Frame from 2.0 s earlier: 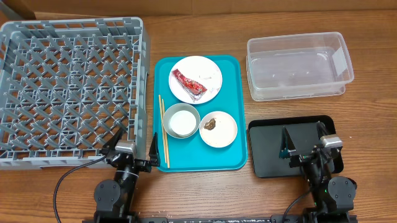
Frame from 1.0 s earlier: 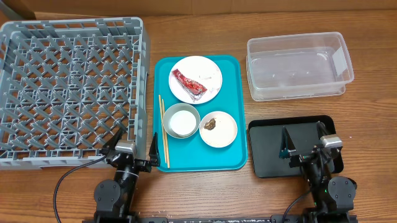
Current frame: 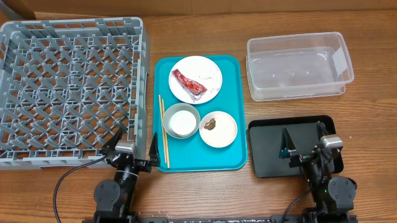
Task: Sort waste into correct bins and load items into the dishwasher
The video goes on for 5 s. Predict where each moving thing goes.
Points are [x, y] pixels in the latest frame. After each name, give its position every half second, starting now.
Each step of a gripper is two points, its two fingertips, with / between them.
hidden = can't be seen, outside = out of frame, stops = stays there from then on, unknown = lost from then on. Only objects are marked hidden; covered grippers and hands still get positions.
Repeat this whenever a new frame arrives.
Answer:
crumpled white napkin: [207, 75] [207, 75] [207, 75] [207, 75] [207, 75] [207, 75] [206, 74] [205, 74] [208, 48] [269, 79] [270, 78]
robot's left gripper: [123, 129]/[156, 133] [122, 140]/[153, 140] [116, 141]/[149, 138] [120, 141]/[153, 137] [97, 155]/[127, 139] [93, 156]/[123, 139] stops
robot's right gripper: [284, 128]/[316, 123] [284, 130]/[314, 129] [285, 120]/[316, 123] [273, 109]/[299, 113] [252, 85]/[278, 83] [202, 67]/[227, 56] [199, 78]/[220, 69] [204, 82]/[211, 80] [220, 57]/[220, 57] [262, 56]/[282, 57] [200, 68]/[221, 60]

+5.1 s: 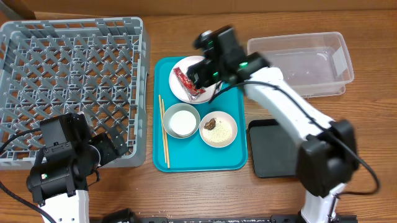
red wrapper: [189, 84] [189, 84] [208, 63] [253, 29] [271, 60] [267, 71] [265, 68] stops
robot's right gripper: [189, 76]/[209, 66] [185, 93]/[202, 83] [199, 85]/[199, 85] [269, 53]/[269, 53] [271, 62]/[282, 67] [280, 71]/[305, 79] [281, 83]/[309, 87] [221, 131]/[242, 121] [197, 142]/[206, 135] [202, 145]/[206, 142] [210, 141]/[210, 141]

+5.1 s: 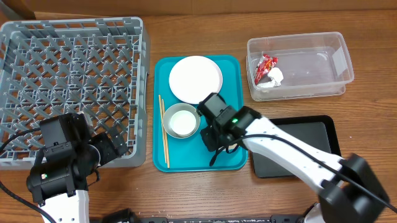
pale pink bowl: hidden [261, 118] [267, 128] [283, 125] [290, 119] [277, 119] [259, 120] [258, 117] [261, 110] [258, 101] [240, 113]
white rice: hidden [262, 123] [273, 137] [288, 144] [290, 143] stops
brown food scrap: hidden hidden [268, 128] hidden [305, 133] stops
robot's right gripper: [212, 137]/[212, 137] [246, 112]/[246, 112] [261, 123]/[261, 123] [289, 114]/[289, 114] [301, 109]/[301, 109] [302, 109]/[302, 109] [261, 115]/[261, 115] [243, 120]/[243, 120] [256, 85]/[256, 85] [265, 92]/[265, 92] [230, 115]/[230, 115]

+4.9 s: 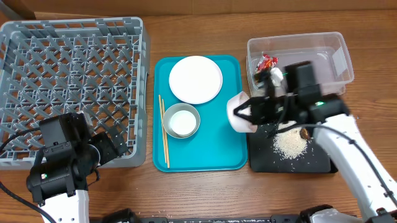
pale pink bowl: [241, 113] [234, 115] [228, 116] [221, 118] stops
white cup: [183, 123] [183, 123] [183, 123] [183, 123] [185, 124] [200, 102] [206, 90] [204, 91] [205, 91] [205, 91] [202, 93]
robot's left gripper: [92, 155]/[122, 138] [92, 155]/[122, 138] [92, 155]/[122, 138] [92, 155]/[122, 138] [92, 155]/[122, 138] [95, 153]/[125, 136] [148, 115]/[177, 118] [191, 99]/[209, 110] [196, 92]/[214, 108] [199, 91]/[215, 108] [201, 92]/[213, 106]
robot's right gripper: [234, 114]/[234, 114] [212, 117]/[213, 117] [208, 129]/[217, 122] [190, 106]/[200, 100] [196, 121]/[198, 120] [207, 109]/[207, 109] [227, 90]/[227, 90] [217, 94]/[217, 94] [217, 97]/[218, 97] stops

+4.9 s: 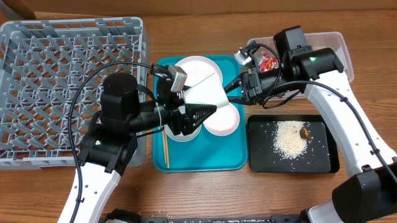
white cup: [206, 92] [188, 94] [156, 98] [78, 116] [82, 121] [85, 127] stops
grey bowl: [183, 124] [183, 124] [183, 124] [183, 124] [183, 124] [183, 124] [183, 124] [181, 122] [179, 121] hidden [113, 68]
robot's left gripper: [200, 91]/[214, 106] [194, 92]/[209, 103] [137, 113]/[157, 112] [71, 134]/[89, 121] [71, 136]/[98, 118] [110, 102]/[141, 94] [173, 117]/[200, 123] [193, 135]/[194, 135] [193, 104]/[193, 104] [134, 67]/[135, 67] [120, 67]/[120, 67]
robot's right gripper: [218, 99]/[218, 99] [220, 101]/[223, 102] [267, 99]/[275, 101] [292, 99]/[302, 101] [291, 100]/[301, 103] stops

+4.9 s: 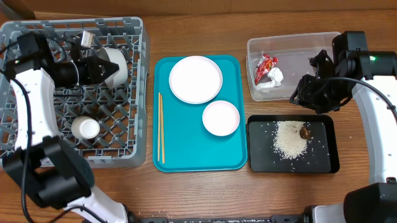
pale pink bowl: [221, 118] [221, 118] [221, 118] [221, 118] [221, 118] [217, 116] [206, 107] [148, 60] [115, 32] [112, 41] [118, 50]
grey bowl: [114, 68] [112, 68] [98, 79] [97, 83] stops
robot's left gripper: [119, 67]/[119, 67] [111, 69]/[111, 69] [97, 89]/[102, 81] [113, 76]/[131, 73] [198, 97]/[222, 111] [220, 130]/[229, 137] [219, 114]/[219, 114] [150, 54]/[150, 54] [122, 35]/[122, 35] [114, 43]/[117, 43] [103, 51]/[104, 51]
robot's right gripper: [291, 102]/[301, 105] [291, 103]/[301, 106] [291, 103]/[301, 106] [299, 107]/[318, 113] [310, 104]/[344, 118] stops

